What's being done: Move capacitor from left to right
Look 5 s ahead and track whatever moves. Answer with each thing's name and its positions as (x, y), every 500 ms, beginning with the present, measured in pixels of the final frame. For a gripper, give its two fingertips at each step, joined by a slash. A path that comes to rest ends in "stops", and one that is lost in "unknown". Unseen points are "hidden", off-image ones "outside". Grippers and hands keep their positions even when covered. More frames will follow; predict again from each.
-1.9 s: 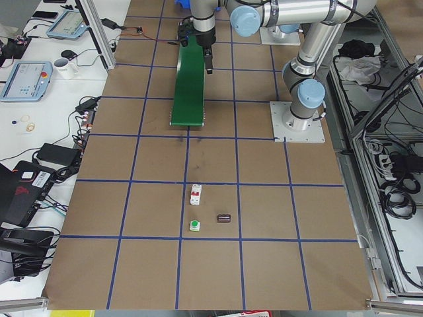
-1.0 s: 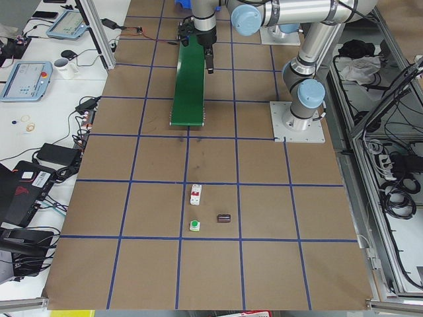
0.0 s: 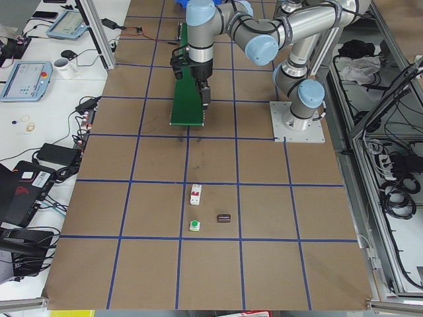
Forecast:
robot's left gripper: (204, 109)/(199, 95) (213, 159)/(206, 142) (214, 191)/(211, 171) (221, 207)/(219, 186) (229, 222)/(227, 201) (227, 229)/(225, 209) (224, 226)/(222, 206) (224, 227)/(221, 208) (224, 227)/(222, 209) (223, 223)/(223, 214) (226, 224)/(225, 216)

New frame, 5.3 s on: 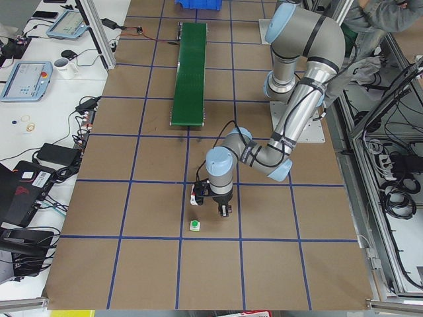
dark brown cylindrical capacitor: (225, 209) (204, 161) (194, 129) (188, 102) (181, 98) (180, 98) (185, 101) (189, 102) (190, 98) (190, 92) (190, 84)
robot's left gripper: (224, 214)/(223, 207) (203, 167)/(202, 161) (193, 129)/(192, 123) (189, 106)/(187, 101) (179, 100)/(177, 95) (179, 103)/(177, 98) (185, 105)/(184, 101) (191, 103)/(189, 97) (182, 90)/(178, 77) (179, 84)/(175, 70) (178, 82)/(174, 69)
robot's right gripper: outside outside outside outside outside outside outside outside outside outside (199, 4)/outside

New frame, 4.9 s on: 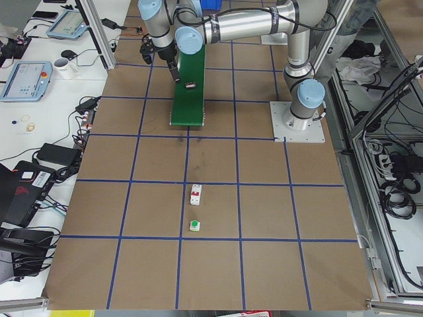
dark brown cylindrical capacitor: (190, 85) (191, 81) (191, 77) (192, 72) (193, 69) (193, 64) (194, 59) (194, 54) (194, 50) (194, 46) (194, 42)
robot's left gripper: (179, 82)/(174, 69) (179, 84)/(173, 70) (185, 76)/(176, 61) (186, 72)/(177, 57) (186, 71)/(177, 56) (182, 72)/(174, 58) (186, 69)/(180, 55) (183, 68)/(182, 54) stops
robot's right gripper: (199, 2)/outside (199, 7)/(199, 0) (196, 12)/(196, 5) (194, 16)/(195, 9) (193, 21)/(193, 14) (190, 25)/(192, 18) (192, 30)/(193, 23) (194, 34)/(195, 27) (195, 37)/(196, 30) (196, 39)/(196, 32) (196, 41)/(196, 34)

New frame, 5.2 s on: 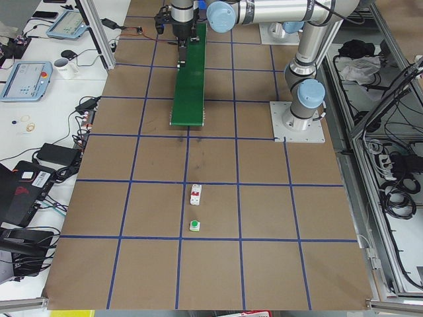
robot's right gripper: (195, 42)/(196, 35) (195, 40)/(195, 36) (192, 28)/(192, 25) (192, 2)/outside outside outside outside outside outside outside outside

